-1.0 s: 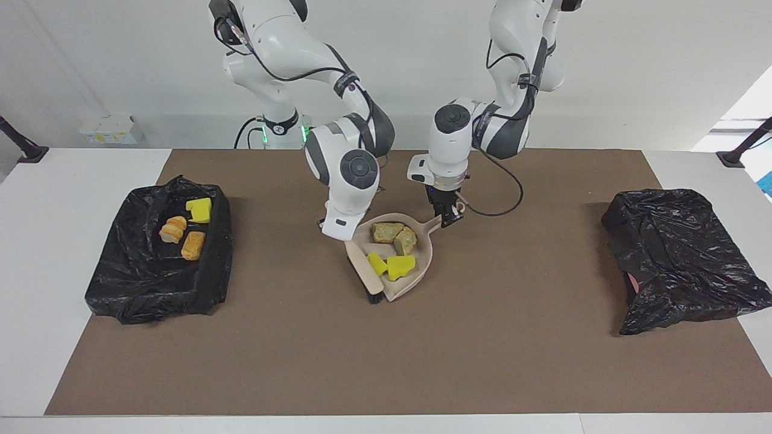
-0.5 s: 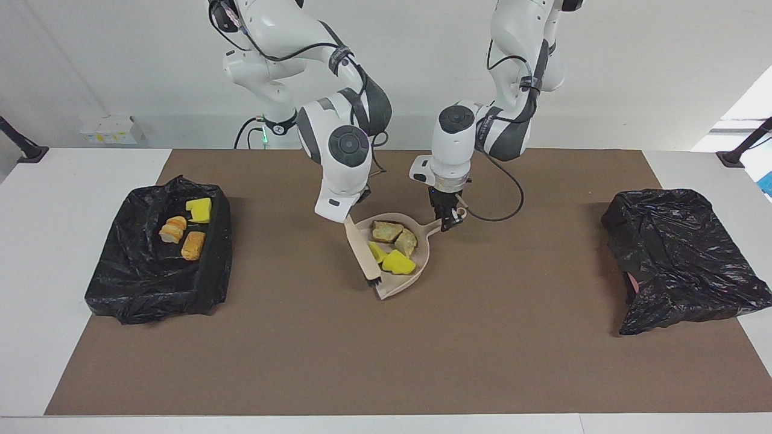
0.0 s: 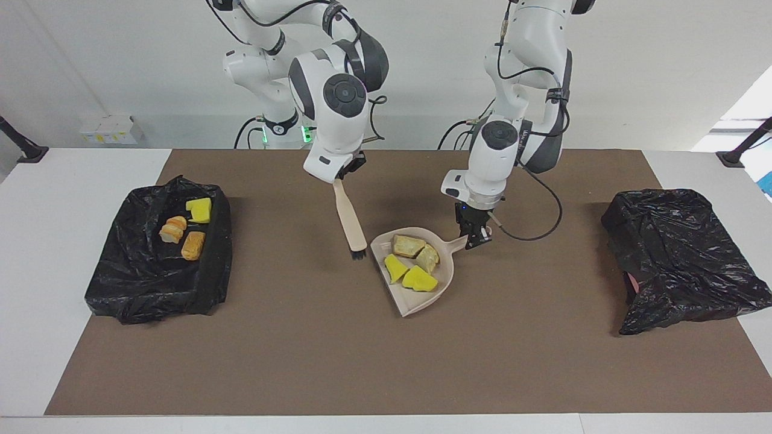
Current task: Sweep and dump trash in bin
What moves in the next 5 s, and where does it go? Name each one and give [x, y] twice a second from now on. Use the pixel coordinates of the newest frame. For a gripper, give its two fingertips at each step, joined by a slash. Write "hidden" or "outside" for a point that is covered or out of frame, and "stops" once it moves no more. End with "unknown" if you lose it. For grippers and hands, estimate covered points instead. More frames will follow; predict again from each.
beige dustpan: [415, 268] [454, 277] [527, 271] [600, 264] [669, 234] [710, 230] [729, 234] [746, 227] [727, 222] [667, 235] [587, 247]
beige hand brush with black bristles: [349, 217] [373, 190] [384, 184] [396, 177] stops
small yellow sponge piece: [394, 268] [433, 277] [504, 268] [575, 258] [644, 228] [679, 226] [672, 240] stops
large yellow sponge piece: [419, 280] [457, 290] [531, 284] [605, 278] [677, 247] [714, 244] [725, 250] [703, 264] stops
oblong tan bread piece: [408, 246] [445, 254] [514, 246] [583, 237] [648, 211] [686, 209] [685, 216] [667, 223] stops
chunky tan bread piece: [427, 258] [466, 268] [537, 260] [609, 253] [676, 224] [717, 220] [719, 225] [696, 238] stops
robot's left gripper: [462, 240]/[467, 248] [505, 250]/[512, 258] [570, 254]/[578, 264] [654, 237]/[663, 247] [727, 204]/[737, 213] outside outside outside outside [722, 189]/[734, 198] [624, 201]/[637, 208]
robot's right gripper: [330, 180]/[339, 178] [365, 157]/[373, 157] [392, 151]/[399, 151] [392, 152]/[400, 152] [391, 150]/[399, 150] [387, 150]/[401, 150] [378, 165]/[402, 166] [326, 173]/[359, 177] [258, 158]/[295, 162] [212, 142]/[254, 151] [198, 146]/[240, 157]

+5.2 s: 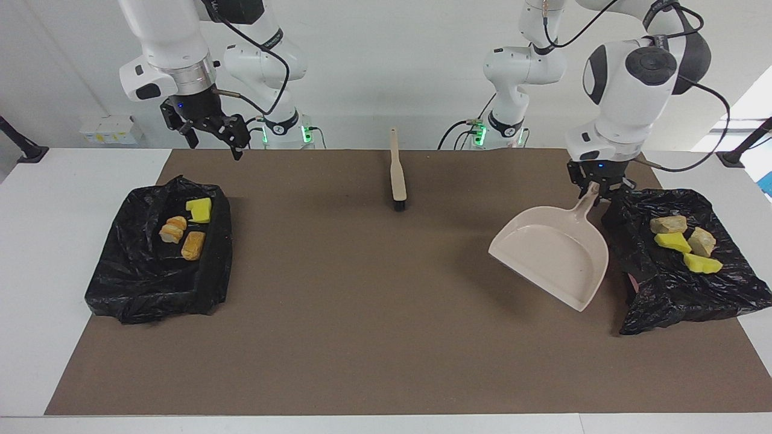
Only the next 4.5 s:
beige dustpan: [554, 251] [481, 246] [421, 260] [406, 267] stops
robot's left gripper: [582, 197]/[594, 203] [492, 190]/[504, 193] [421, 210]/[433, 212] [400, 222]/[411, 222] [396, 222]/[417, 223] [431, 221]/[465, 220] [503, 225]/[541, 226] [570, 209]/[610, 213] [601, 197]/[642, 199] [596, 186]/[638, 188]

